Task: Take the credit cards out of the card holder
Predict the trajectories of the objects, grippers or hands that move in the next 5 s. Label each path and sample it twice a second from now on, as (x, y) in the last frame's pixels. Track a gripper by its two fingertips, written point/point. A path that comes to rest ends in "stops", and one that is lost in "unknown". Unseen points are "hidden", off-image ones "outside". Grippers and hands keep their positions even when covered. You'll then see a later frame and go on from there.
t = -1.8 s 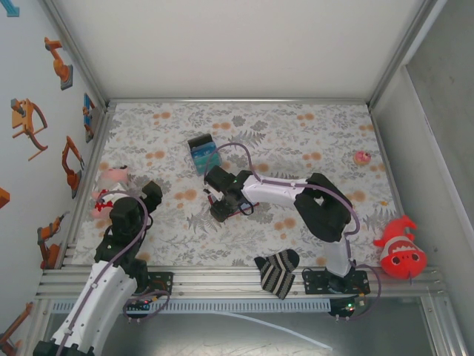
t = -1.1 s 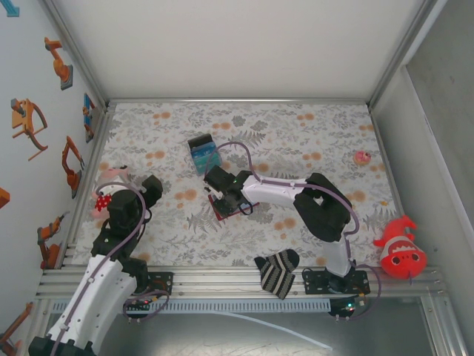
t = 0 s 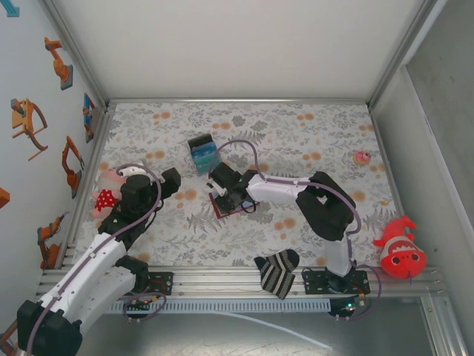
robot's left gripper: (149, 180)/(172, 171) (154, 179)/(178, 172) (162, 178)/(187, 175) (180, 188)/(205, 192) (190, 196)/(214, 203) stops
robot's right gripper: (222, 206)/(226, 203) (221, 211)/(224, 209) (228, 205)/(234, 200) (246, 197)/(253, 194) (249, 189)/(255, 188) (237, 197)/(242, 197) (233, 202)/(236, 202) (232, 204)/(235, 205) (230, 204)/(232, 204) (230, 202)/(230, 202) (238, 201)/(238, 201)

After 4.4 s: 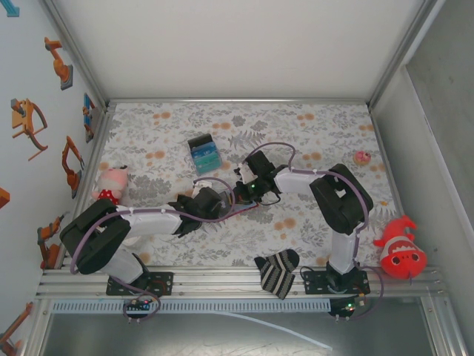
black credit card: (225, 202) (227, 201) (230, 200) (233, 199) (235, 198) (236, 197) (236, 198) (237, 198) (237, 197) (239, 195) (238, 192)
robot's left gripper: (189, 199)/(213, 206) (189, 199)/(213, 206) (190, 196)/(214, 203) (199, 189)/(223, 197) stops
robot's right gripper: (230, 202)/(230, 202) (236, 201)/(236, 201) (242, 201)/(242, 201) (240, 198)/(242, 198) (236, 199)/(240, 200) (236, 200)/(241, 201) (239, 200)/(243, 200) (240, 199)/(246, 200) (238, 201)/(242, 202) (235, 200)/(238, 200) (238, 197)/(238, 197)

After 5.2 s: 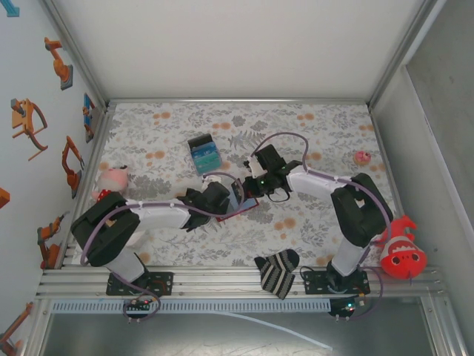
black credit card: (238, 191) (237, 177) (223, 179) (224, 186) (219, 189) (209, 181) (208, 176) (213, 179) (217, 183) (214, 180) (210, 177)
robot's left gripper: (198, 193)/(221, 201) (179, 173)/(206, 176) (192, 173)/(205, 182) (221, 189)/(222, 191) (220, 194)/(220, 194) (203, 186)/(203, 186) (202, 180)/(202, 180) (197, 174)/(205, 183) (194, 172)/(204, 185) (214, 178)/(219, 187) (220, 185)/(220, 185)
robot's right gripper: (242, 193)/(242, 193) (242, 180)/(242, 180) (230, 182)/(230, 182) (230, 189)/(230, 189) (231, 190)/(236, 177) (222, 174)/(227, 163) (214, 176)/(213, 170) (216, 175)/(216, 175) (226, 181)/(226, 181) (228, 185)/(228, 185) (229, 186)/(230, 182)

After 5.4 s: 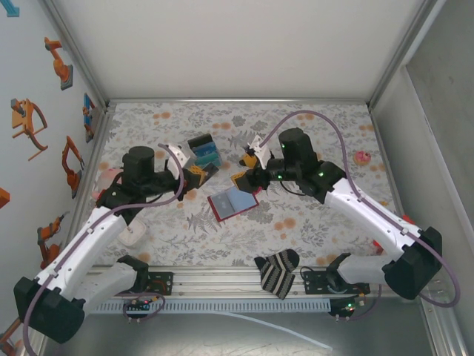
black credit card: (207, 174) (199, 154) (193, 136) (197, 132) (200, 136) (200, 139) stops
robot's left gripper: (204, 174)/(204, 174) (195, 154)/(195, 154) (192, 138)/(192, 138) (198, 131)/(198, 131) (201, 135)/(201, 135) (201, 140)/(202, 144) (198, 129)/(205, 144) (190, 149)/(208, 166) (158, 174)/(183, 177) (137, 191)/(161, 179) (142, 193)/(165, 181)
robot's right gripper: (232, 178)/(240, 164) (244, 163)/(259, 153) (251, 158)/(267, 150) (251, 161)/(267, 154) (251, 162)/(268, 155) (251, 164)/(267, 157) (252, 166)/(264, 162) (242, 183)/(249, 179) (225, 207)/(230, 203) (218, 212)/(228, 205) (218, 214)/(228, 206)

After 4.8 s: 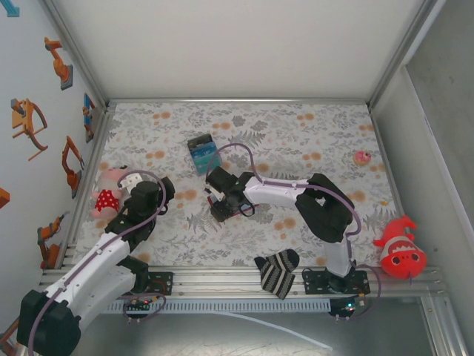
robot's left gripper: (139, 193)/(163, 181) (146, 190)/(169, 179) (151, 187)/(174, 179) (167, 183)/(192, 179) (188, 187)/(214, 190) (196, 196)/(221, 201) (190, 202)/(215, 205) stops
robot's right gripper: (218, 214)/(228, 206) (220, 212)/(228, 206) (221, 210)/(223, 209) (227, 208)/(234, 203) (239, 199)/(246, 195) (250, 196)/(256, 194) (238, 192)/(242, 192) (231, 202)/(237, 201) (232, 205)/(236, 205) (229, 205)/(232, 205) (229, 204)/(229, 204)

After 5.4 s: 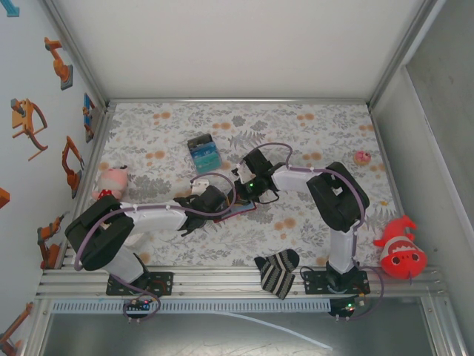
black credit card: (223, 205) (223, 203) (224, 202) (224, 200) (225, 199) (225, 199) (226, 198) (232, 192) (236, 189) (235, 194) (234, 198)
robot's left gripper: (188, 202)/(213, 205) (188, 204)/(213, 206) (187, 204)/(212, 207) (186, 204)/(212, 207) (186, 204)/(211, 207) (186, 204)/(211, 207) (185, 203)/(210, 206) (183, 199)/(209, 202) (182, 176)/(207, 181) (211, 183)/(220, 192) (226, 198)/(226, 198)
robot's right gripper: (227, 204)/(227, 204) (230, 201)/(230, 201) (232, 200)/(232, 200) (226, 198)/(228, 199) (222, 201)/(225, 202) (223, 203)/(223, 203) (225, 199)/(225, 199) (235, 193)/(235, 193) (240, 184)/(240, 184) (235, 189)/(235, 189) (238, 195)/(238, 195)

